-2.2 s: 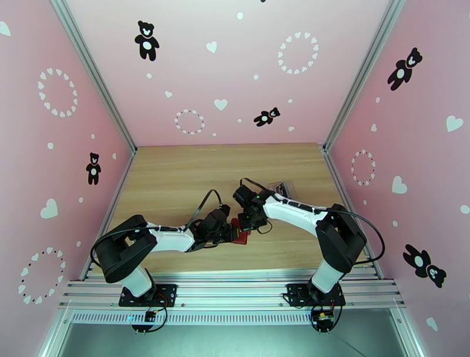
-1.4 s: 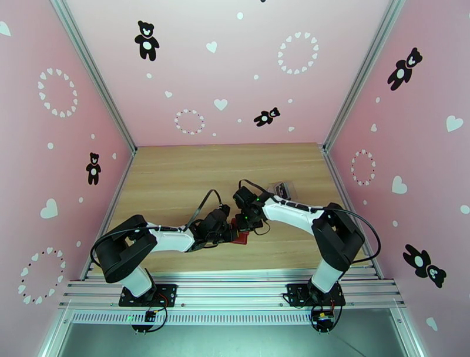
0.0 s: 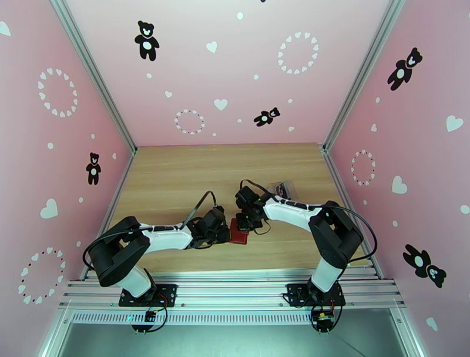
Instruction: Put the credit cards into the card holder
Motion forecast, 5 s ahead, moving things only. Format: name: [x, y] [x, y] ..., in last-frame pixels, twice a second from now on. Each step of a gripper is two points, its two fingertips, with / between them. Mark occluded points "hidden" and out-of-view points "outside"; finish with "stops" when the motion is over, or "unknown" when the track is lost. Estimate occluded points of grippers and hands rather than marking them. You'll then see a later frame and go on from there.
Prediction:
left gripper: [230, 237]/[229, 233] [231, 237]/[230, 233] [231, 237]/[230, 233] [231, 237]/[231, 233] [231, 237]/[231, 233] [231, 237]/[231, 233] [231, 237]/[230, 233] [199, 222]/[212, 216] [146, 202]/[177, 194] [143, 198]/[172, 193] [142, 194]/[172, 190]
right gripper: [239, 231]/[239, 226] [239, 231]/[237, 226] [237, 231]/[236, 227] [238, 232]/[236, 228] [238, 232]/[236, 228] [237, 232]/[236, 228] [237, 232]/[236, 228] [248, 217]/[257, 213] [275, 197]/[302, 196] [290, 196]/[321, 197] [289, 193]/[319, 194]

